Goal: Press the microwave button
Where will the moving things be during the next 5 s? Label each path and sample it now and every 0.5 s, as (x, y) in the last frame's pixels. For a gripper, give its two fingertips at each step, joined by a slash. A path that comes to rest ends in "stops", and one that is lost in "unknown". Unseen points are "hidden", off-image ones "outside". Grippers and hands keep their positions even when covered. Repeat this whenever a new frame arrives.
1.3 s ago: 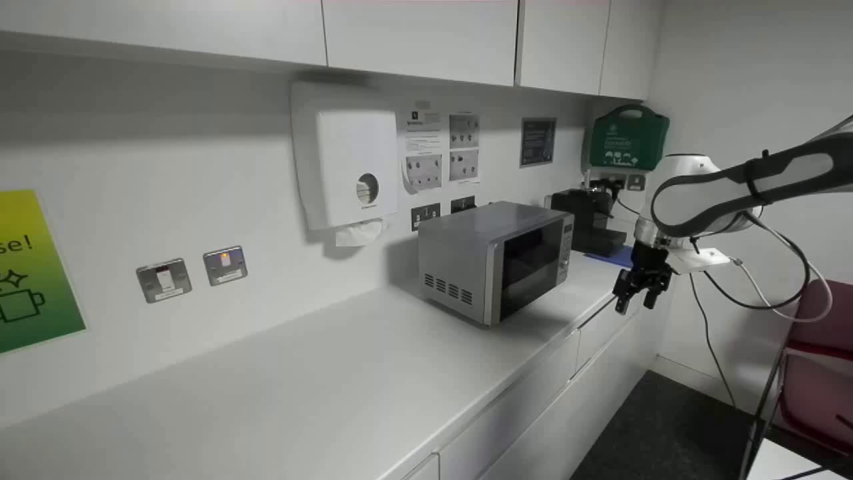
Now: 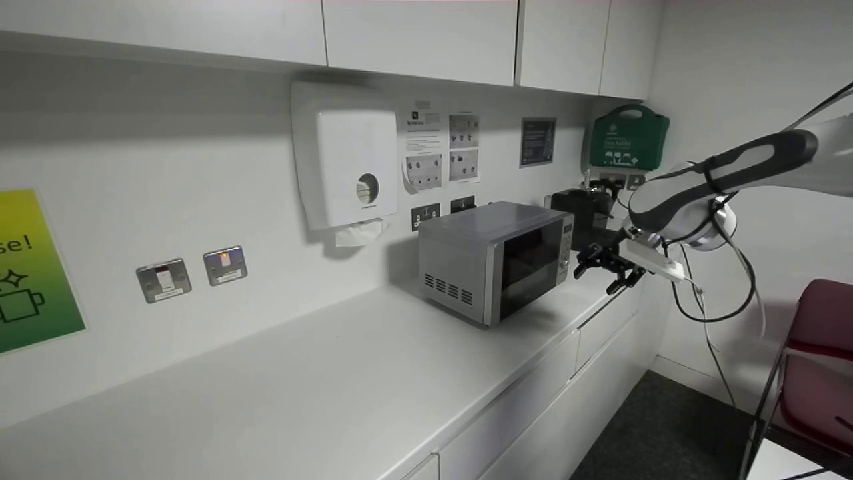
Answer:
gripper: (607, 292)/(576, 278) (607, 279)/(580, 259) (616, 268)/(595, 245) (607, 248)/(587, 225) (601, 241)/(580, 220) (598, 243)/(578, 222) (592, 243)/(581, 228) (584, 234)/(583, 233) (578, 241)/(578, 241) (573, 244)/(573, 244) (570, 243)/(570, 243)

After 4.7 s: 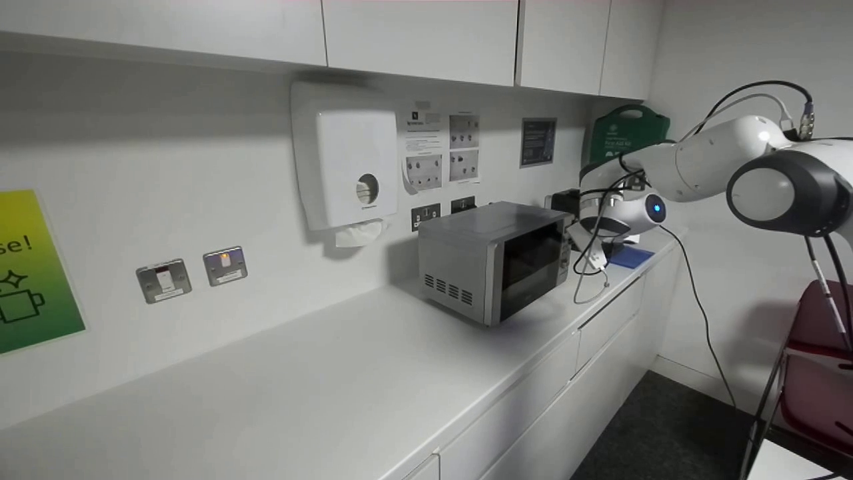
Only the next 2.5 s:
gripper: (571, 243)/(571, 243) (569, 244)/(569, 244) (568, 243)/(568, 243) (569, 244)/(569, 244) (571, 278)/(571, 278) (610, 320)/(610, 320)

